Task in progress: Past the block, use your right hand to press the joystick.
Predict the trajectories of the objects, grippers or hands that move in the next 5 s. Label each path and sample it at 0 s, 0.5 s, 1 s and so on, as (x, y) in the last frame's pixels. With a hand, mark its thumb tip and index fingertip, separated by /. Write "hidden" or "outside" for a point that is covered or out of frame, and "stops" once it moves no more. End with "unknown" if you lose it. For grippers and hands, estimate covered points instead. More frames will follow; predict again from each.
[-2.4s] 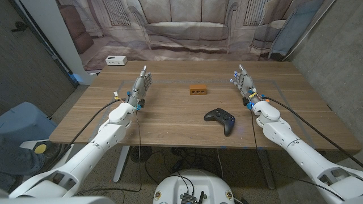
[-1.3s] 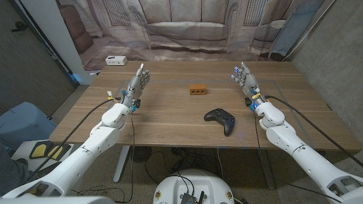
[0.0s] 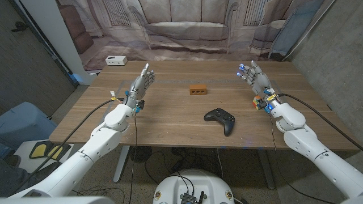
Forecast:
left robot hand: (147, 64)/(153, 71) (145, 64)/(151, 71) (145, 64)/(151, 71) (146, 62)/(152, 70) (147, 61)/(153, 68) (148, 60)/(154, 67) (146, 58)/(152, 66) (144, 58)/(151, 65) stops
right robot hand: (252, 61)/(241, 65) (255, 65)/(244, 68) (253, 69)/(243, 70) (252, 72)/(244, 71) (251, 74)/(244, 73) (250, 76)/(245, 75) (246, 81)/(243, 76) (240, 85)/(239, 78) (233, 89)/(235, 81) (227, 93)/(232, 83) (224, 95)/(230, 83)

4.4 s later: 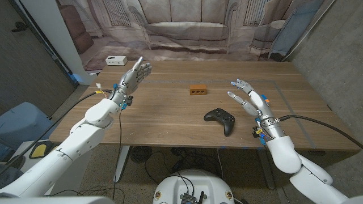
right robot hand: (228, 92)/(232, 83) (225, 94)/(230, 83) (221, 96)/(228, 84) (218, 98)/(225, 86) (215, 100)/(221, 88) (212, 102)/(219, 89) (211, 104)/(218, 91) (211, 106)/(216, 94) (211, 106)/(216, 97) (211, 107)/(217, 100) (211, 108)/(216, 102)

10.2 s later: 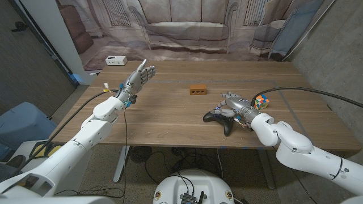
right robot hand: (210, 112)/(216, 109) (211, 113)/(217, 109) (211, 113)/(217, 109) (211, 112)/(217, 109) (211, 110)/(216, 107) (210, 108)/(215, 104) (209, 106)/(214, 99) (208, 105)/(214, 93) (208, 101)/(216, 87) (208, 96)/(218, 81) (211, 90)/(221, 78)

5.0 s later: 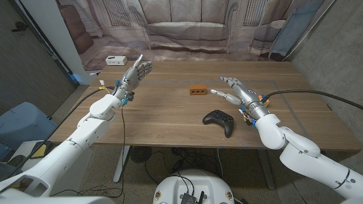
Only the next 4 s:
left robot hand: (142, 55)/(150, 62) (145, 55)/(152, 62) (145, 55)/(152, 62) (146, 54)/(153, 61) (148, 53)/(154, 60) (149, 53)/(155, 60) (150, 53)/(156, 60) (150, 55)/(157, 62) (151, 57)/(157, 64)
right robot hand: (211, 91)/(221, 78) (216, 83)/(224, 74) (223, 75)/(227, 70) (230, 68)/(230, 66) (235, 64)/(232, 64) (239, 59)/(232, 62) (242, 57)/(231, 62) (240, 59)/(230, 65) (238, 61)/(229, 67)

